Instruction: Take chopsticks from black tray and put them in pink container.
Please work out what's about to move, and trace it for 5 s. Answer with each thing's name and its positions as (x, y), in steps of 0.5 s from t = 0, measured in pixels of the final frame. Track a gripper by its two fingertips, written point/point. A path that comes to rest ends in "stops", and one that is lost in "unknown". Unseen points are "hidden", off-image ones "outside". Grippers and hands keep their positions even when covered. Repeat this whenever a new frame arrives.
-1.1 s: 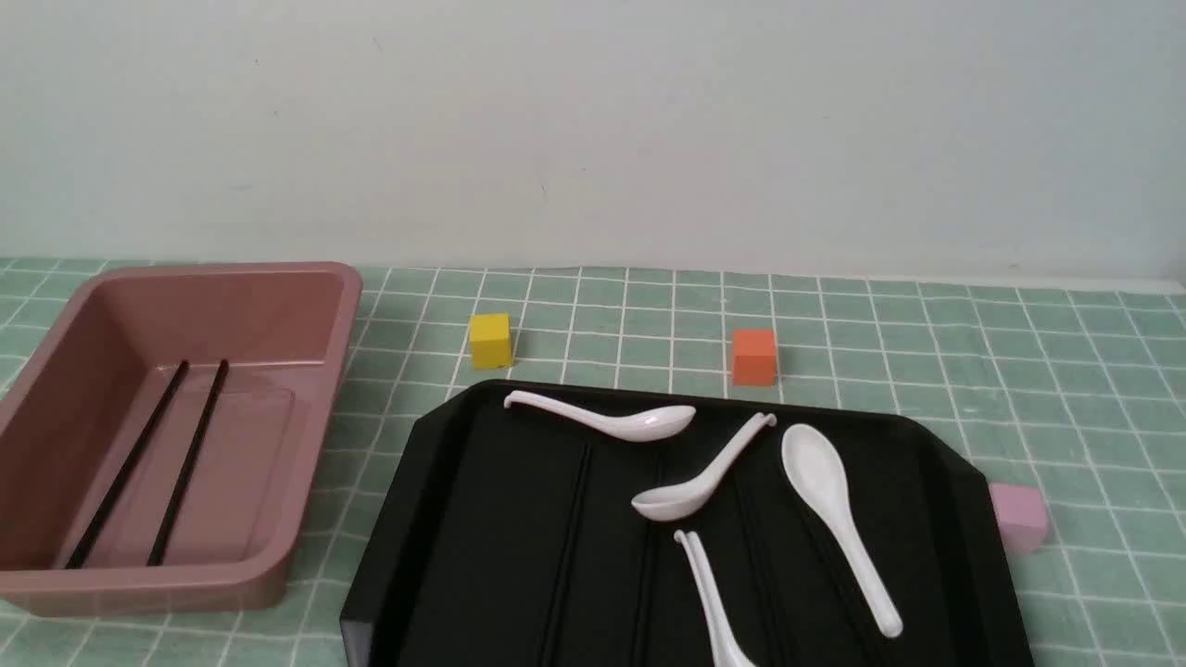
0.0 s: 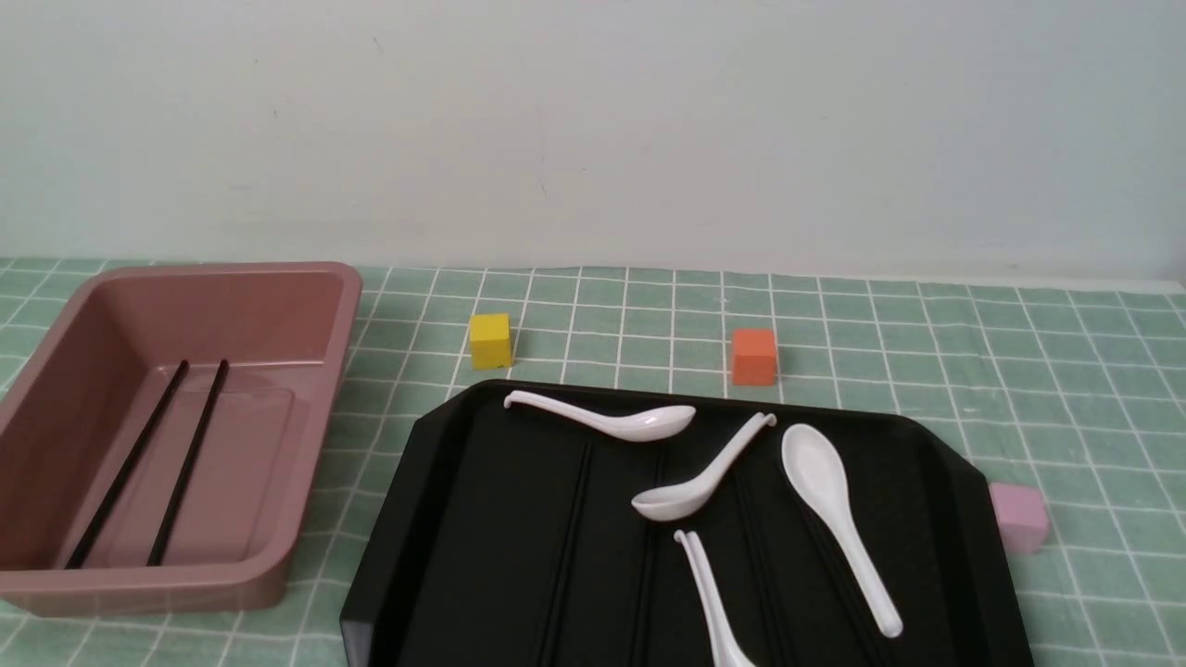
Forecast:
black chopstick with gold band: (561, 560) (561, 560) (561, 560) hidden hidden hidden hidden hidden (199, 422) (226, 463) (226, 463)
black chopstick with gold band: (569, 560) (569, 560) (569, 560) hidden hidden hidden hidden hidden (211, 422) (239, 463) (239, 463)
robot's left gripper: outside outside outside outside (485, 657)/(554, 657) (514, 643)/(576, 649) (512, 647)/(532, 649) (211, 425)/(234, 421) (170, 464)/(200, 463) (125, 438)/(127, 438) (126, 611)/(126, 611)

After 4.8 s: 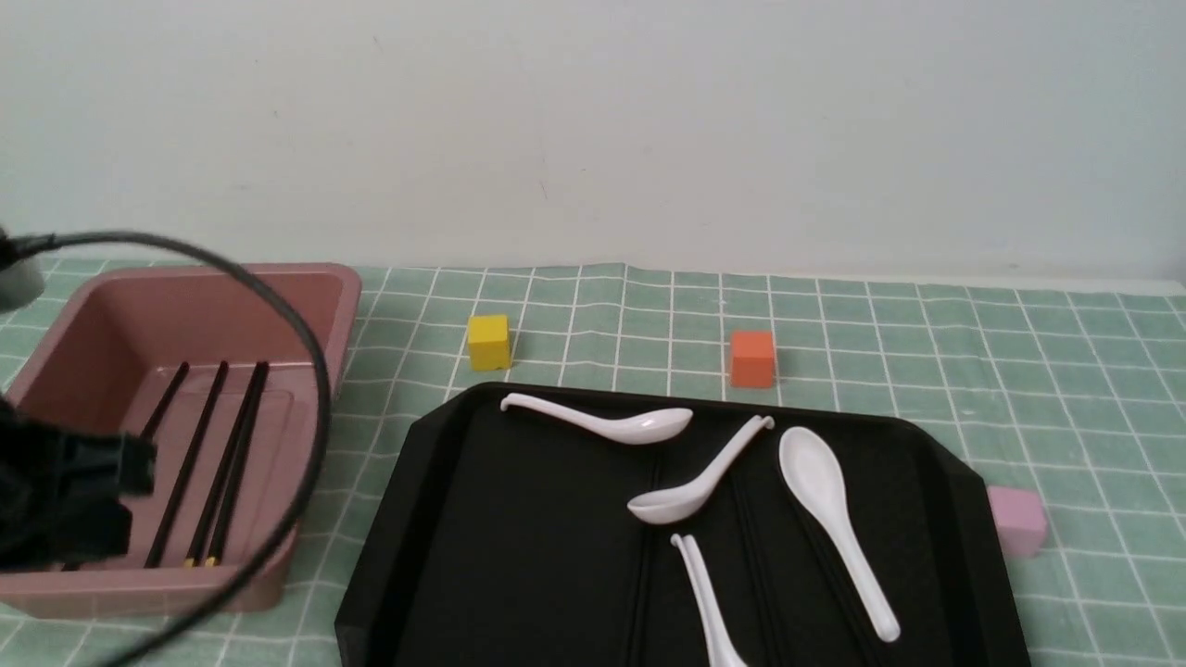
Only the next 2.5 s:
robot's left gripper: (114, 534)/(114, 534) (35, 610)/(35, 610) outside outside stops

